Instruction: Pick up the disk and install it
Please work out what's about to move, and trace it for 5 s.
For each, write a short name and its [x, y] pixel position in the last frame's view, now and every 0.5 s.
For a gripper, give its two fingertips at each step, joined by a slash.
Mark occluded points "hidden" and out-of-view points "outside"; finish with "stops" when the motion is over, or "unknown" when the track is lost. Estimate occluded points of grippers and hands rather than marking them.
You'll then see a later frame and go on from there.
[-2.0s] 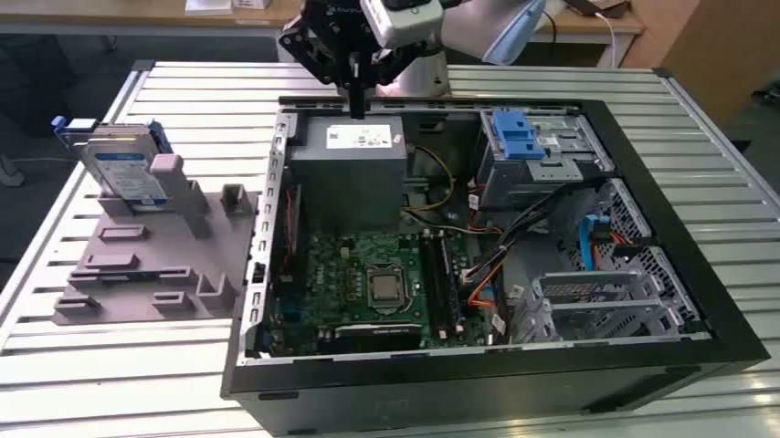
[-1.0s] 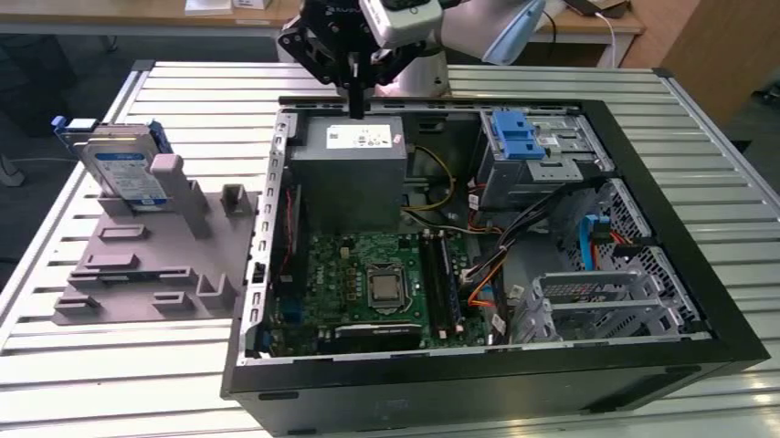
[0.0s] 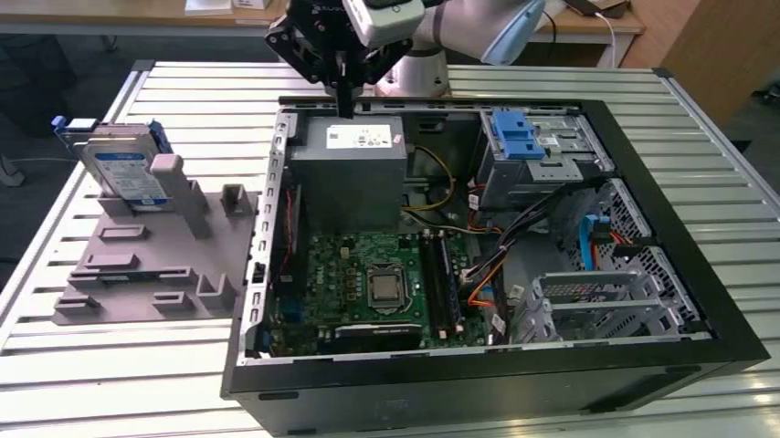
black robot gripper: [342, 117]/[350, 117] [337, 116]/[344, 116] [332, 115]/[338, 115] [325, 114]/[332, 114] [317, 114]/[325, 114] [308, 113]/[315, 113] [300, 110]/[308, 110] [292, 108]/[300, 108] [283, 106]/[291, 106] [271, 105]/[278, 105] [259, 105]/[267, 105]

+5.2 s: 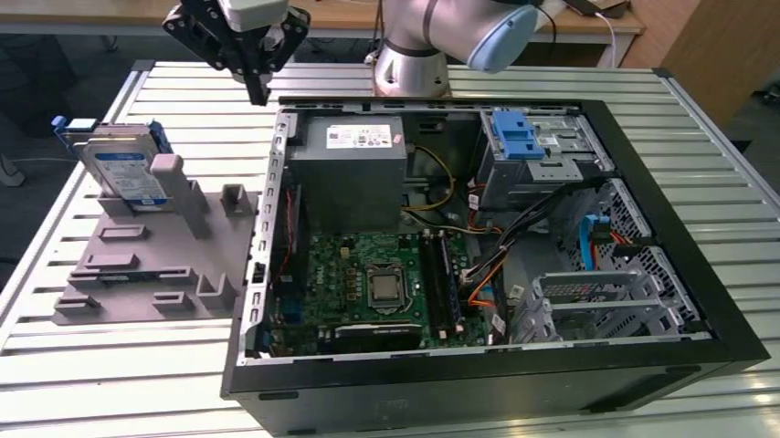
black robot gripper: [255, 105]/[262, 105] [244, 105]/[251, 105] [234, 104]/[241, 104] [223, 104]/[231, 104] [213, 103]/[221, 103] [212, 103]/[220, 103] [212, 103]/[219, 103] [210, 103]/[217, 103] [205, 103]/[213, 103] [201, 103]/[208, 103] [195, 103]/[202, 103]

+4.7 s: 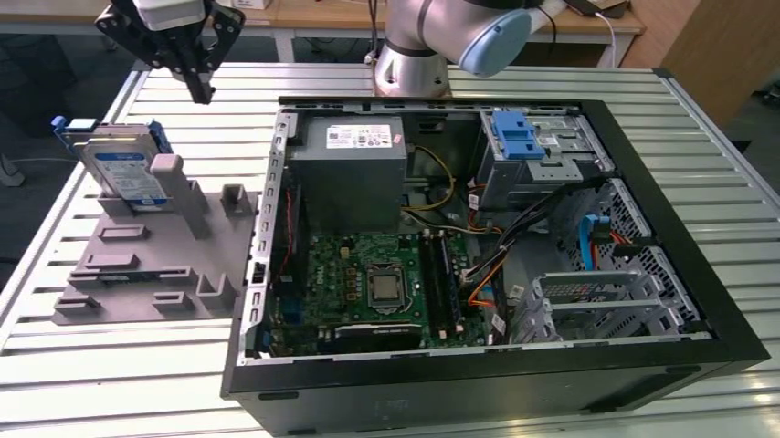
black robot gripper: [199, 103]/[206, 103] [193, 103]/[200, 103] [187, 102]/[194, 102] [181, 102]/[189, 102] [178, 102]/[185, 102] [175, 102]/[183, 102] [175, 102]/[183, 102] [173, 102]/[180, 102] [164, 102]/[172, 102] [148, 102]/[156, 102] [133, 102]/[140, 102]

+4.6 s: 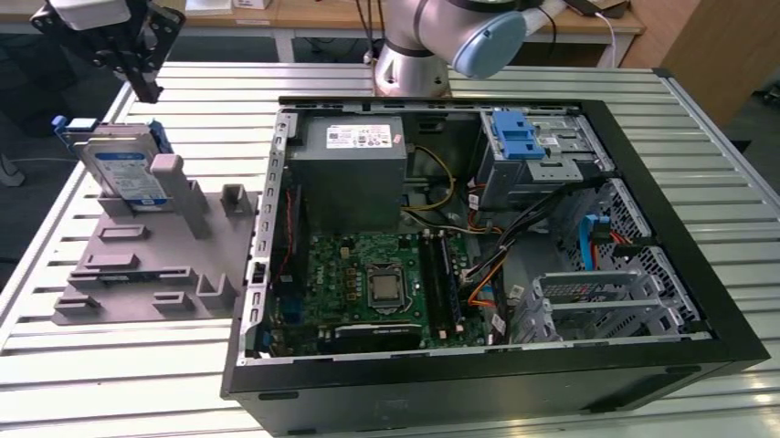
black robot gripper: [145, 102]/[152, 102] [130, 102]/[137, 102] [115, 101]/[122, 101] [100, 101]/[107, 101] [88, 102]/[96, 102] [77, 102]/[84, 102] [71, 103]/[79, 103] [66, 104]/[73, 104] [61, 105]/[68, 105] stops

